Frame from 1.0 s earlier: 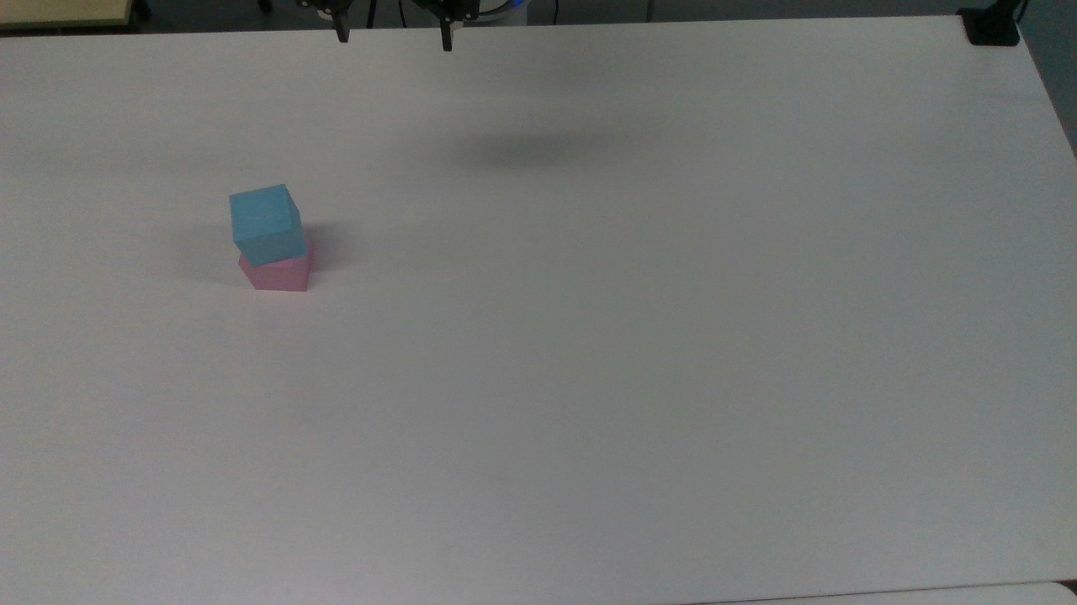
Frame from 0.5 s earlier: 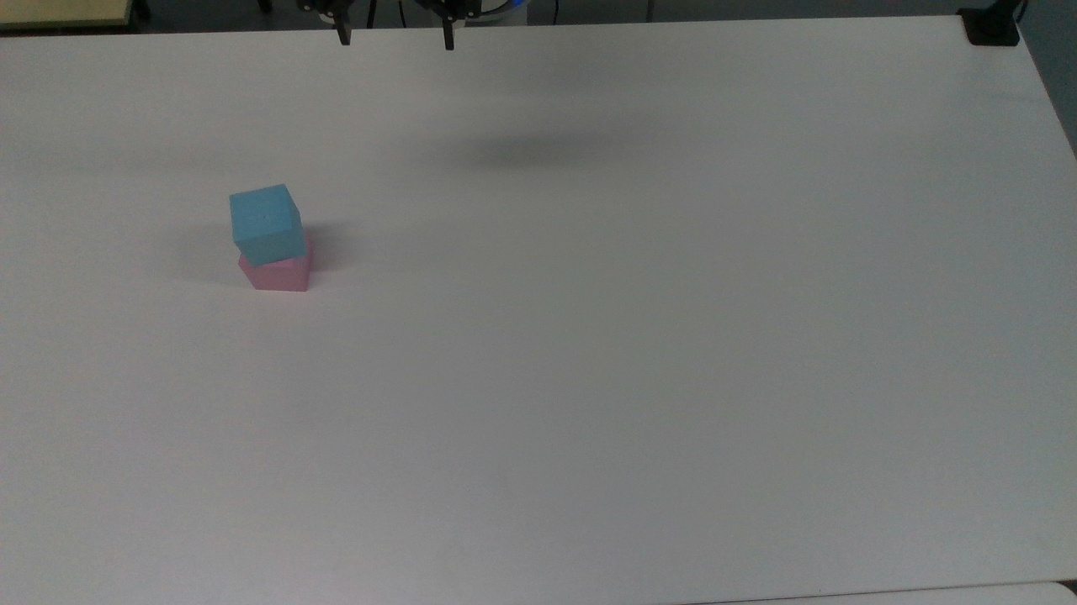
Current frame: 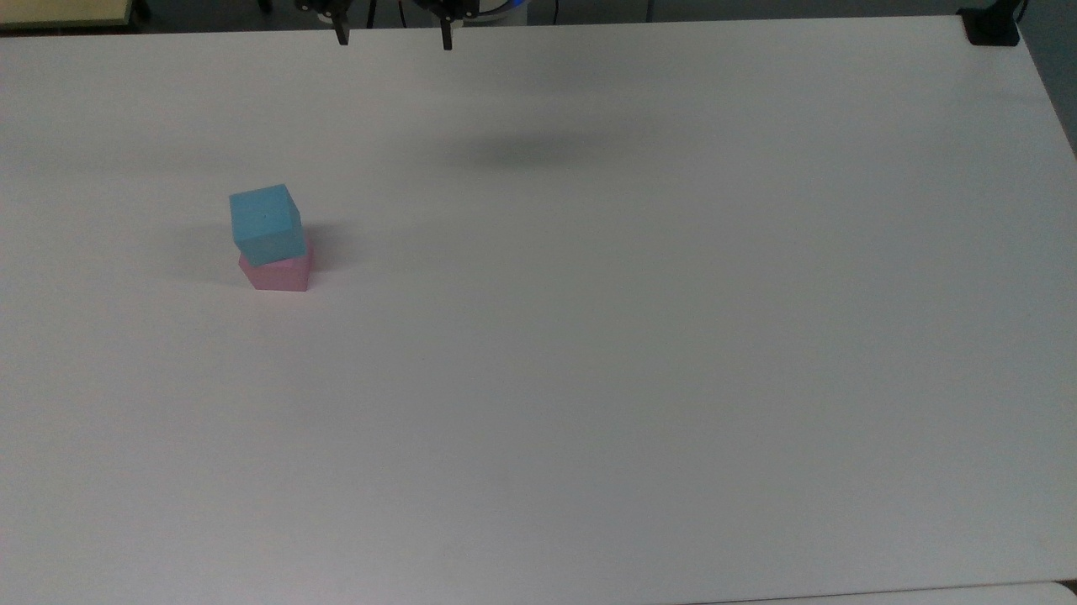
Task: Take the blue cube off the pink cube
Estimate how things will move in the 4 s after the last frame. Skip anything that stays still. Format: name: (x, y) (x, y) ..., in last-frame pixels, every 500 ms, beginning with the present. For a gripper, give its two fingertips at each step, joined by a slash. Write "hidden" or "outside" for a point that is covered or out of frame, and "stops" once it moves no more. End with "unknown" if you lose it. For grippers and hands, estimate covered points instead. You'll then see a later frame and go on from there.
blue cube: (268, 225) (268, 225) (268, 225) (268, 225) (268, 225) (288, 221) (503, 233) (501, 267) (495, 266)
robot gripper: (343, 44)/(448, 49) (286, 123)/(386, 115) (206, 200)/(299, 193) (212, 225)/(293, 210) (226, 228)/(309, 218) (256, 226)/(320, 219) (473, 238)/(532, 226) (474, 273)/(532, 262) (451, 245)/(527, 247)

